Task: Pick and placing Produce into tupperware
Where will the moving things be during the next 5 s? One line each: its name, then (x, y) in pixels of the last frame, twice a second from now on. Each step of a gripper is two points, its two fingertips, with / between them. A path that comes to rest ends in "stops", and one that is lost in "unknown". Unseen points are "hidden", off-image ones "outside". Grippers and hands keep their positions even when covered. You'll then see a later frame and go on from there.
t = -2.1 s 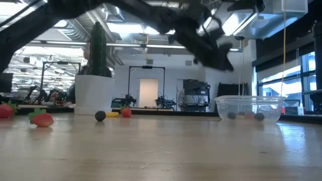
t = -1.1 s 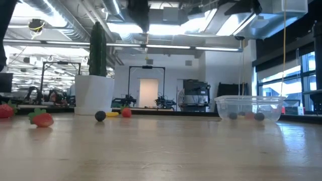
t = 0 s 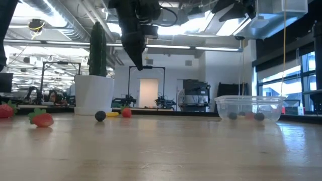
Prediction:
red strawberry: (126, 112) (126, 112) (126, 112) (126, 112) (127, 112) (126, 112) (142, 99) (181, 67) (218, 55) (232, 72) (232, 87)
robot's left gripper: (142, 70)/(141, 70) (140, 73)/(132, 74) (135, 96)/(127, 97) (134, 109)/(124, 109) (131, 115)/(120, 116) (128, 117)/(120, 118) (127, 116)/(122, 116) (170, 77)/(167, 74) (226, 39)/(228, 36) (236, 77)/(240, 76) (235, 88)/(240, 88)
robot's right gripper: (212, 13)/(219, 21) (212, 13)/(219, 21) (212, 13)/(219, 21) (212, 14)/(219, 22) (213, 15)/(219, 22) (213, 15)/(219, 22) (213, 15)/(219, 22) (213, 14)/(220, 21) outside/(230, 5) outside/(232, 4) outside/(232, 7)

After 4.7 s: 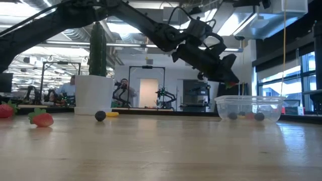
red strawberry: (232, 83) (233, 89) (233, 94) (240, 113) stops
robot's left gripper: (233, 82)/(238, 81) (238, 90)/(243, 89) (235, 91)/(241, 90) (226, 68)/(231, 66) (154, 37)/(153, 33) (134, 33)/(133, 30) (131, 34)/(130, 28) (126, 37)/(124, 28) (112, 75)/(102, 70) (106, 99)/(93, 99) (111, 103)/(97, 103)
robot's right gripper: outside/(232, 6) outside/(233, 7) outside/(233, 8) (229, 1)/(234, 10) (229, 1)/(234, 10) (227, 2)/(233, 11) (224, 5)/(230, 14) (224, 5)/(230, 14) (224, 6)/(230, 14) (222, 9)/(228, 17) (219, 14)/(225, 21)

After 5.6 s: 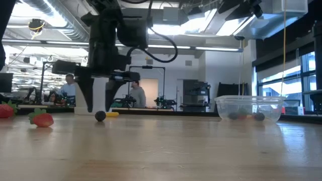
dark round berry: (100, 116) (100, 116) (100, 116) (100, 116) (99, 116) (98, 116) (163, 78) (214, 41) (235, 68) (245, 93) (251, 107)
robot's left gripper: (106, 111)/(92, 111) (110, 113)/(96, 114) (105, 123)/(91, 123) (102, 123)/(90, 123) (99, 123)/(87, 123) (99, 123)/(91, 123) (151, 95)/(147, 96) (216, 31)/(218, 29) (245, 70)/(248, 69) (240, 93)/(243, 92) (237, 82)/(243, 80)
robot's right gripper: (219, 13)/(225, 21) (219, 13)/(225, 21) (219, 13)/(225, 21) (219, 13)/(225, 21) (219, 13)/(225, 21) (219, 13)/(225, 21) (220, 11)/(226, 19) (227, 1)/(232, 11) outside/(235, 8) outside/(236, 10) (232, 3)/(237, 13)

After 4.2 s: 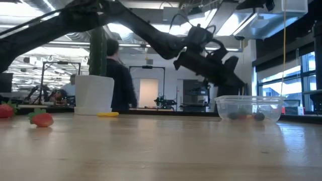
dark round berry: (242, 85) (248, 99) (253, 112) (255, 115) stops
robot's left gripper: (241, 86)/(244, 85) (239, 91)/(245, 89) (220, 55)/(224, 53) (153, 27)/(155, 24) (129, 33)/(129, 30) (128, 40)/(129, 36) (122, 81)/(121, 82) (113, 102)/(111, 105) (114, 104)/(112, 107) (109, 116)/(106, 118) (107, 118)/(104, 120)
robot's right gripper: outside/(236, 9) (231, 1)/(236, 11) (232, 3)/(237, 12) (232, 3)/(237, 12) (231, 1)/(236, 10) (231, 2)/(237, 11) (234, 8)/(239, 16) stops

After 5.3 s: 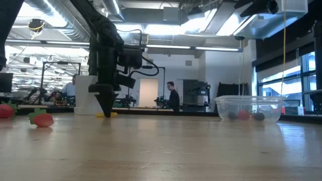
yellow baby corn: (106, 115) (164, 55) (209, 33) (235, 68) (240, 90) (244, 112) (245, 116) stops
robot's left gripper: (105, 119)/(105, 120) (157, 78)/(157, 78) (212, 17)/(212, 17) (238, 63)/(238, 63) (241, 93)/(241, 93) (240, 92)/(243, 91) (224, 53)/(230, 47) (165, 14)/(165, 3) (106, 46)/(96, 33) (63, 92)/(40, 85) (57, 103)/(32, 98)
robot's right gripper: (234, 9)/(240, 17) (234, 9)/(240, 17) (232, 4)/(238, 13) (232, 5)/(238, 13) (233, 6)/(238, 15) (233, 7)/(239, 15) (234, 7)/(239, 15) (234, 7)/(239, 15) (231, 7)/(236, 15) (229, 11)/(234, 18) (225, 16)/(230, 22)

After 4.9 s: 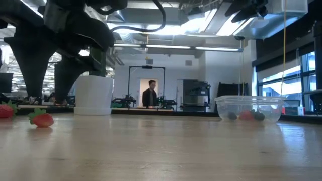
red strawberry: (41, 119) (41, 119) (41, 119) (41, 119) (46, 119) (108, 68) (187, 26) (234, 64) (240, 94) (240, 107) (241, 115)
robot's left gripper: (58, 100)/(33, 94) (54, 114)/(30, 111) (55, 122)/(29, 120) (50, 125)/(27, 125) (48, 125)/(37, 125) (109, 74)/(104, 66) (202, 18)/(204, 13) (239, 65)/(243, 62) (238, 100)/(243, 100) (238, 100)/(243, 99) (248, 81)/(254, 78)
robot's right gripper: (225, 16)/(231, 22) (225, 16)/(230, 22) (225, 16)/(230, 22) (225, 16)/(230, 22) (225, 16)/(230, 22) (224, 14)/(229, 20) outside/(236, 4) outside outside/(242, 2) stops

